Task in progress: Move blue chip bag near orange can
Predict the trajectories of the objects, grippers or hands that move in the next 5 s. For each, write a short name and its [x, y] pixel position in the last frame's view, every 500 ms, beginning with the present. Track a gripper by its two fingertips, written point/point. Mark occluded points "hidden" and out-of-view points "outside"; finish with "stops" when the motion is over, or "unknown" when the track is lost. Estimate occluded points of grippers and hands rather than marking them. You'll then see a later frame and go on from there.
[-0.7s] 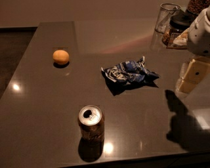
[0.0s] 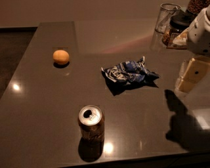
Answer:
blue chip bag: [130, 72] [130, 72] [130, 72] [130, 72] [130, 72] [128, 73] [128, 74] [129, 74] [130, 75] [127, 87] [125, 99]
robot gripper: [178, 94]/[173, 42] [167, 92]/[164, 44] [155, 89]/[156, 46] [146, 89]/[148, 50] [143, 92]/[146, 54] [141, 86]/[143, 64] [141, 81]/[142, 67] [142, 77]/[143, 66] [143, 73]/[144, 66] [142, 84]/[143, 75] [138, 97]/[140, 87]

